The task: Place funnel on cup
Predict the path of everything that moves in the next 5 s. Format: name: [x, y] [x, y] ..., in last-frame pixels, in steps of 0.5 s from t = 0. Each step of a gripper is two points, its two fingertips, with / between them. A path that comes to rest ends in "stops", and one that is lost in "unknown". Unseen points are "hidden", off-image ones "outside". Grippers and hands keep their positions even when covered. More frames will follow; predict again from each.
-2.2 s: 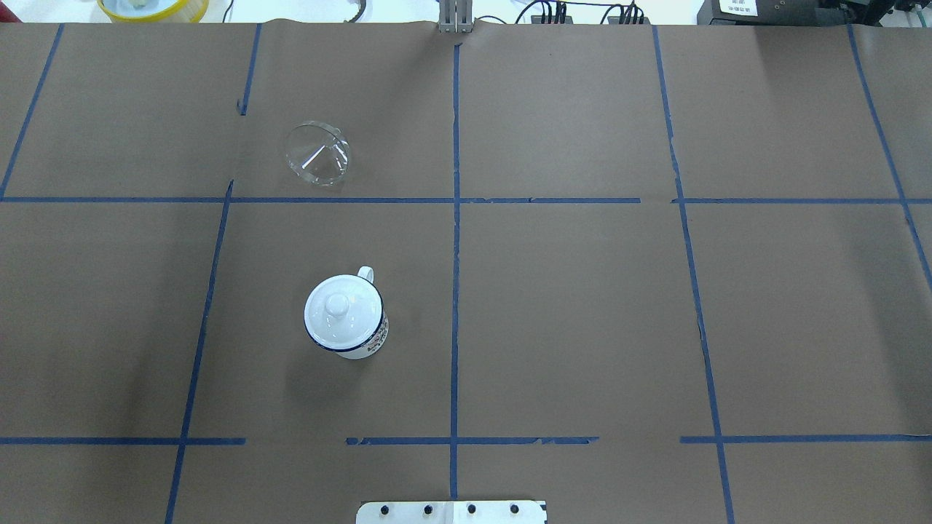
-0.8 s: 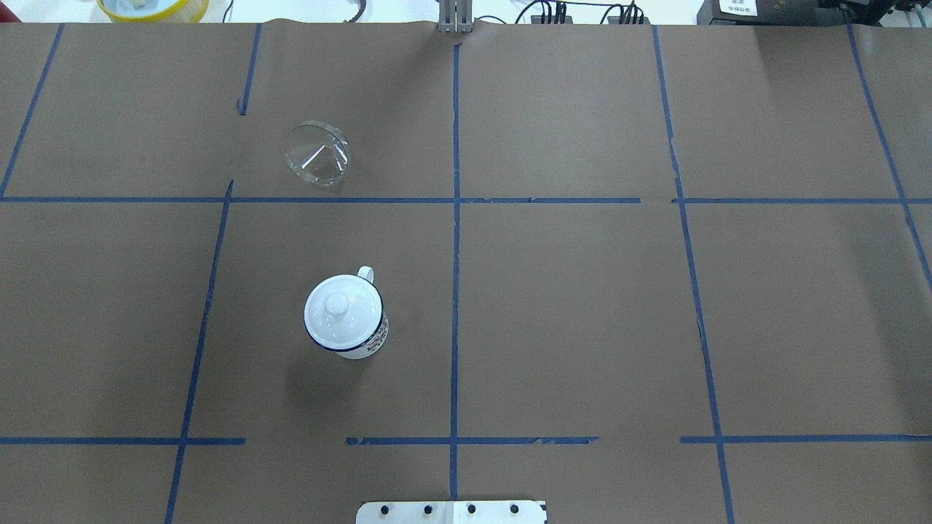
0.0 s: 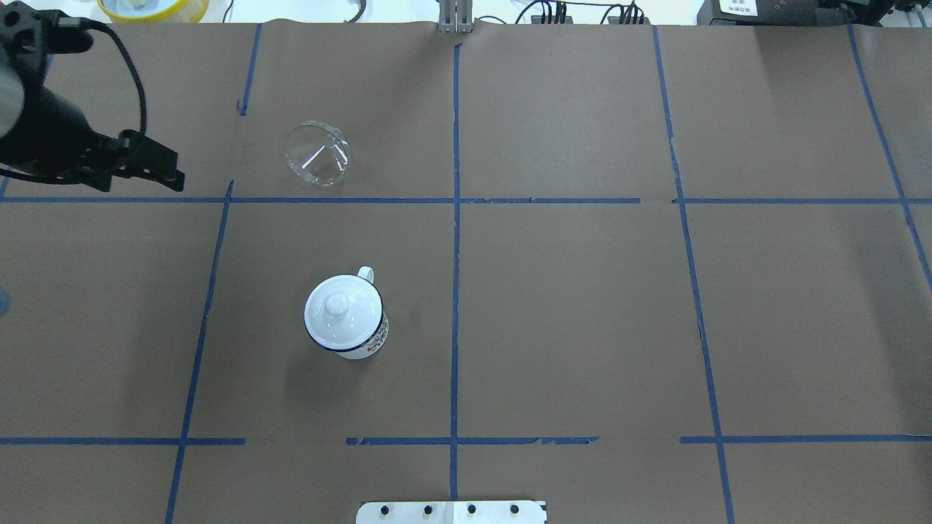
white cup lid with knob: [342, 311] [342, 311] [342, 311] [342, 311] [342, 311] [342, 311] [340, 309] [322, 294] [304, 278] [274, 274] [255, 276]
robot's left gripper: [111, 182]/[179, 183] [212, 224]/[283, 229] [265, 275]/[334, 279] [288, 290]/[354, 293] [302, 300]/[364, 301] [310, 311]/[365, 313] [319, 313]/[357, 314] [327, 312]/[351, 313] [301, 286]/[327, 287] [249, 276]/[273, 279] [235, 277]/[257, 280]

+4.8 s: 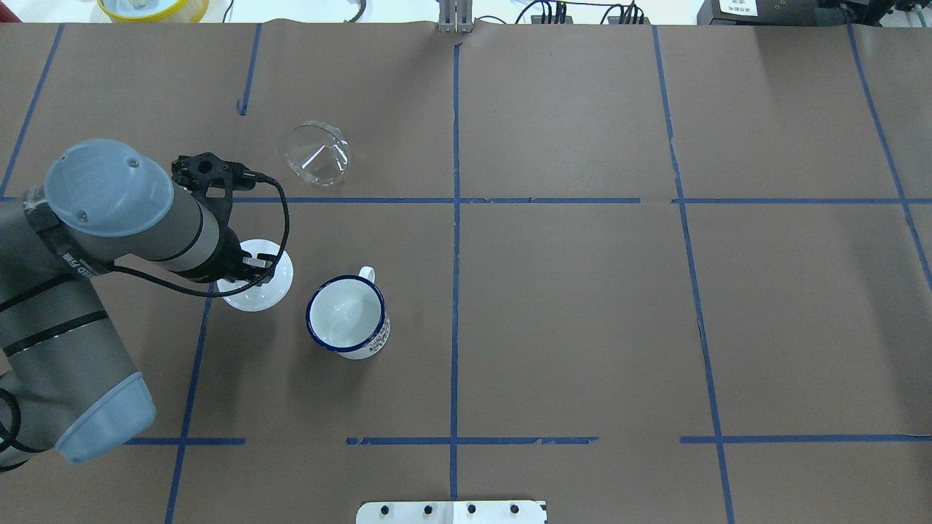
clear plastic funnel: [317, 153] [317, 153] [317, 153] [317, 153] [317, 153] [317, 153] [317, 153] [319, 158] [321, 145] [299, 136] [266, 169]
robot's left gripper: [237, 276]/[260, 279] [238, 278]/[259, 281] [236, 271]/[265, 276] [209, 202]/[266, 205] [240, 154]/[292, 126] [307, 164]/[337, 121] [318, 166]/[341, 124] [325, 149]/[338, 125] [340, 123]/[342, 118] [315, 108]/[319, 103] [286, 136]/[292, 131]

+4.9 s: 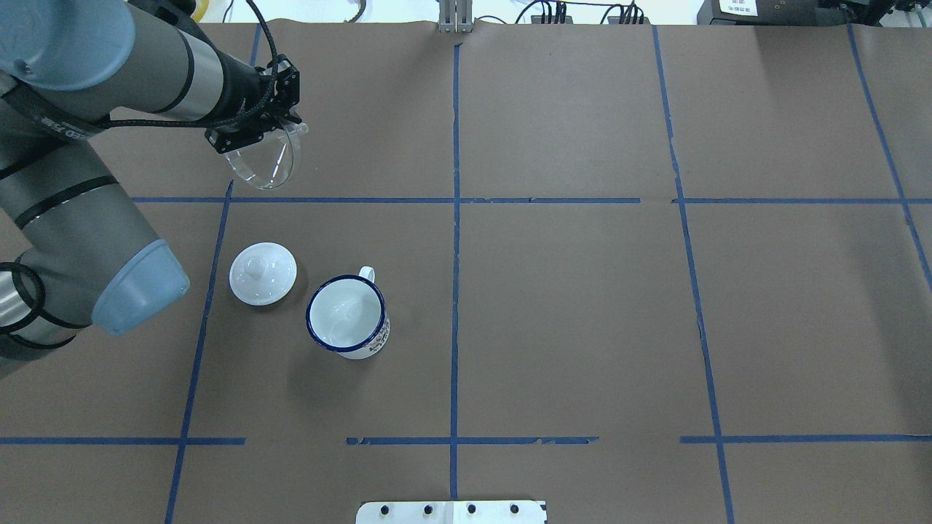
clear plastic funnel: [264, 151] [274, 231] [299, 265] [327, 293] [347, 303] [347, 307] stops
robot's left gripper: [291, 125]/[297, 120] [309, 210]/[317, 207] [331, 282]/[339, 281] [348, 296]/[356, 295] [360, 297]/[368, 297] [357, 298]/[367, 298] [337, 300]/[390, 302] [345, 281]/[409, 282] [305, 190]/[368, 184] [111, 94]/[176, 96] outside

